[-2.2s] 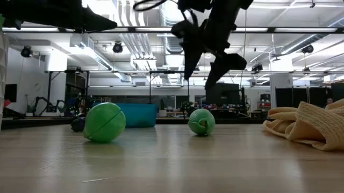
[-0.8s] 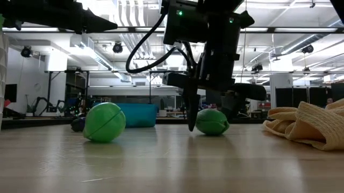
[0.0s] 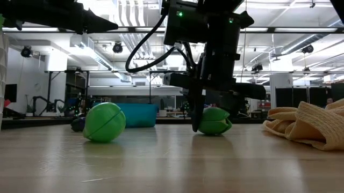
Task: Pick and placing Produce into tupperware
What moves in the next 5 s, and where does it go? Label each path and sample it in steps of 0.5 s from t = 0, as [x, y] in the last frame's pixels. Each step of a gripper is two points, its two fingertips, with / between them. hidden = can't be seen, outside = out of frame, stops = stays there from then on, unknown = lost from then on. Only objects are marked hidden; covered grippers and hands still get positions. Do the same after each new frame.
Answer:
green toy cabbage: [214, 121] [211, 118] [197, 105] [170, 81] [158, 71] [149, 76] [146, 80] [144, 85] [143, 89] [142, 94] [140, 99]
robot's left gripper: [115, 13]/[117, 11] [115, 13]/[117, 11] [115, 13]/[117, 11] [115, 13]/[117, 11] [107, 5]/[110, 2] [93, 7]/[97, 4] [89, 4]/[92, 0] stops
robot's right gripper: [197, 132]/[217, 133] [195, 127]/[214, 129] [180, 114]/[197, 116] [156, 84]/[169, 87] [148, 74]/[158, 77] [139, 80]/[147, 84] [137, 79]/[144, 85] [131, 88]/[139, 93] [132, 92]/[140, 97] stops

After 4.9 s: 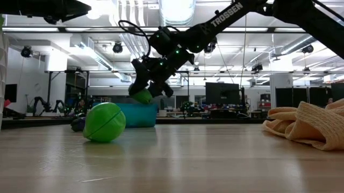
green toy cabbage: [141, 95] [135, 113] [127, 118] stops
robot's right gripper: [131, 94]/[139, 98] [128, 92]/[139, 99] [119, 66]/[124, 76] [121, 20]/[122, 31] [154, 16]/[155, 26] outside/[191, 8] outside outside/[151, 18] [85, 25]/[113, 56] [92, 83]/[125, 95] [94, 96]/[123, 104]

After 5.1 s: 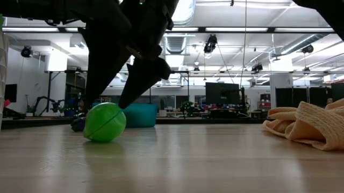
green toy lime: [105, 123] [105, 123] [105, 123] [105, 123] [105, 123] [106, 123] [108, 122] [103, 117] [99, 94] hidden hidden
robot's right gripper: [95, 97]/[122, 104] [101, 102]/[123, 110] [96, 112]/[120, 117] [92, 130]/[116, 133] [90, 137]/[115, 138] [92, 140]/[116, 140] [95, 140]/[112, 140] [92, 136]/[109, 135] [87, 117]/[104, 116] [94, 57]/[105, 62] [110, 6]/[118, 15]

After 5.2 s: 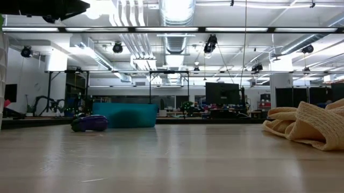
green toy lime: hidden hidden hidden [154, 78] [148, 87] [142, 97] [128, 111] [120, 120] stops
robot's left gripper: [88, 3]/outside outside outside outside outside outside outside outside outside outside outside
robot's right gripper: outside [175, 4]/[175, 14] [169, 54]/[172, 60] [142, 75]/[146, 81] [133, 91]/[139, 96] [134, 98]/[140, 103] [132, 96]/[139, 103] [129, 87]/[134, 94] [123, 50]/[124, 58] [138, 25]/[136, 32] [140, 30]/[138, 36]

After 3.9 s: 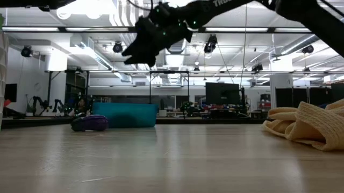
robot's right gripper: [124, 56]/[125, 63] [130, 26]/[130, 34] [143, 34]/[142, 40] [134, 34]/[136, 36] [111, 60]/[113, 62] [96, 103]/[97, 101] [92, 123]/[94, 118] [90, 127]/[93, 121] [90, 128]/[93, 121] [88, 130]/[91, 124] [89, 130]/[92, 125]

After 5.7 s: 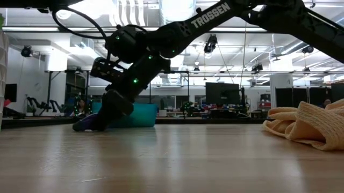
purple toy eggplant: [90, 123] [88, 114] [90, 90] [115, 89] [127, 94] [130, 97] [128, 115] [127, 120] stops
robot's right gripper: [92, 127]/[93, 124] [90, 121]/[91, 118] [86, 90]/[88, 88] [113, 87]/[116, 86] [126, 95]/[130, 94] [129, 97]/[132, 97] [129, 99]/[133, 98] [122, 81]/[125, 80] [132, 34]/[132, 39] [134, 20]/[136, 23] outside

